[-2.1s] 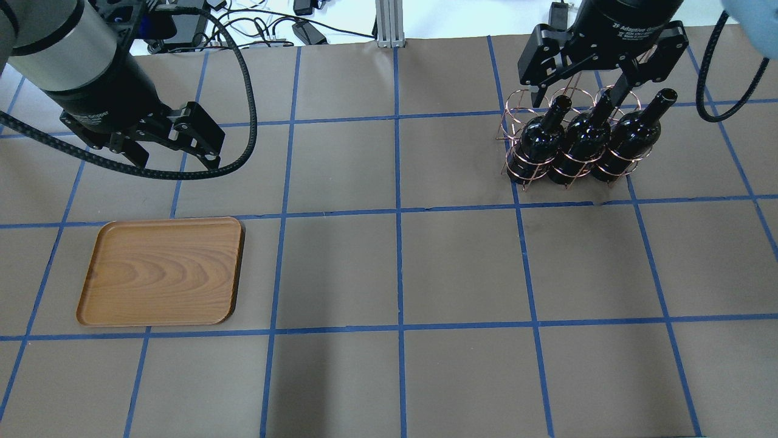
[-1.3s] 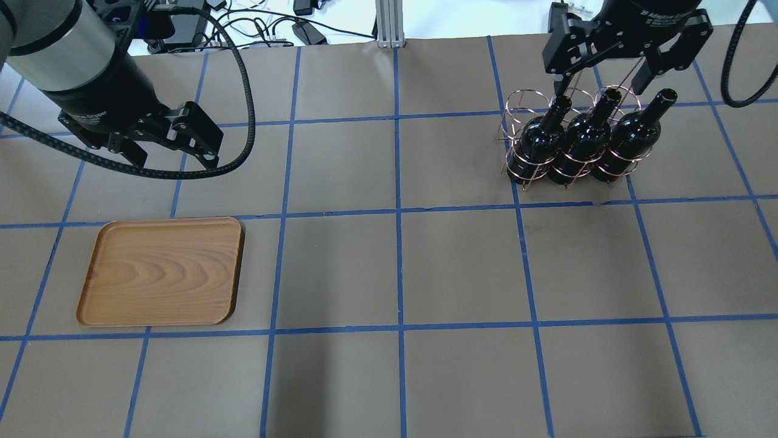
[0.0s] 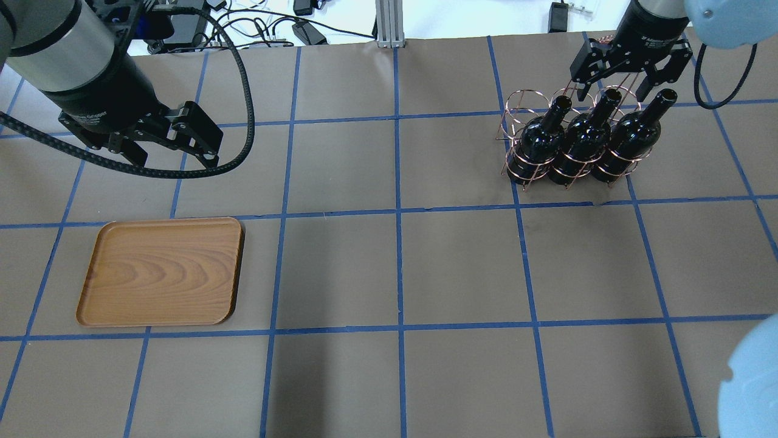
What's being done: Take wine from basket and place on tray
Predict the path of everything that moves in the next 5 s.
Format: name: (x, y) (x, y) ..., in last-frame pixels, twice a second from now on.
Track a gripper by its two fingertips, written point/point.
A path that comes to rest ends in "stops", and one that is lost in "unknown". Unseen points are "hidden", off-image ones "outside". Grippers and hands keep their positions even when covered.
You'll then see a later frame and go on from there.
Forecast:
dark wine bottle: (585, 140) (584, 139) (584, 138) (593, 118) (609, 113) (523, 157) (437, 201) (388, 228) (375, 241) stops
robot's left gripper: (149, 165)/(215, 167) (150, 164)/(215, 167) (149, 164)/(214, 167) (145, 164)/(211, 167) (138, 164)/(204, 165) (127, 162)/(194, 163) (97, 162)/(164, 162) (60, 162)/(125, 163) (55, 170)/(119, 171) (58, 171)/(122, 173) (66, 176)/(129, 180)
robot's right gripper: (585, 94)/(639, 95) (580, 106)/(620, 106) (591, 112)/(610, 112) (604, 79)/(625, 79) (633, 71)/(659, 71) (545, 131)/(570, 130) (426, 175)/(449, 176) (367, 204)/(387, 206) (358, 220)/(378, 222) (350, 211)/(388, 214) (412, 154)/(475, 155)

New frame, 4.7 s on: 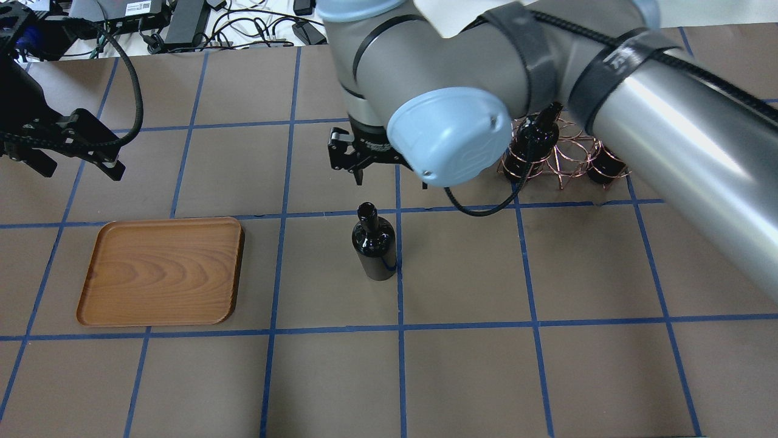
dark wine bottle: (374, 245) (374, 245) (374, 245) (374, 245) (374, 245) (374, 245) (374, 245) (374, 245) (377, 245) (374, 234) (320, 203)
robot's left gripper: (57, 174)/(121, 177) (99, 174)/(160, 177) (200, 170)/(262, 173) (293, 192)/(354, 200) (336, 213)/(392, 224) (345, 219)/(397, 231) (351, 223)/(391, 233) (355, 226)/(389, 234) (363, 229)/(382, 233) (359, 220)/(378, 225) (308, 187)/(327, 189)
robot's right gripper: (365, 182)/(422, 186) (452, 139)/(518, 138) (482, 114)/(552, 110) (493, 107)/(564, 99) (526, 96)/(598, 89) (527, 98)/(600, 92) (519, 101)/(591, 98) (519, 104)/(591, 101) stops

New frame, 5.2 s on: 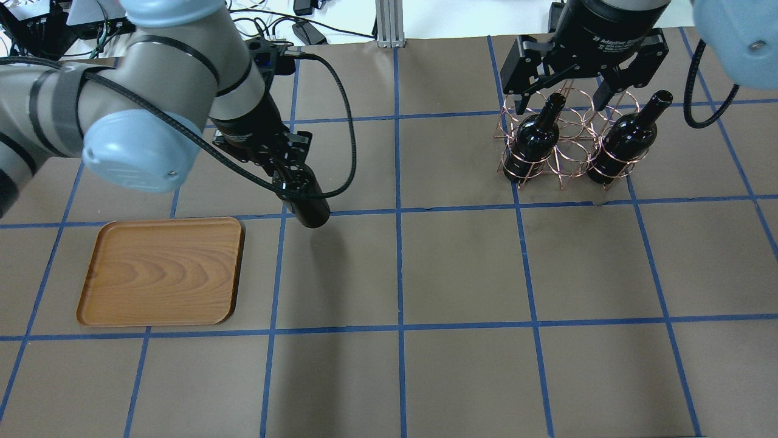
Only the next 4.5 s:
dark wine bottle: (300, 192) (218, 196) (156, 219) (130, 243) (130, 247) (131, 249) stops
robot's left gripper: (280, 176)/(298, 177) (187, 173)/(205, 175) (113, 198)/(131, 201) (84, 222)/(101, 224) (85, 227)/(102, 229) (87, 225)/(103, 227) (85, 225)/(103, 226) (53, 220)/(106, 219) (81, 178)/(143, 176) (146, 167)/(211, 167)

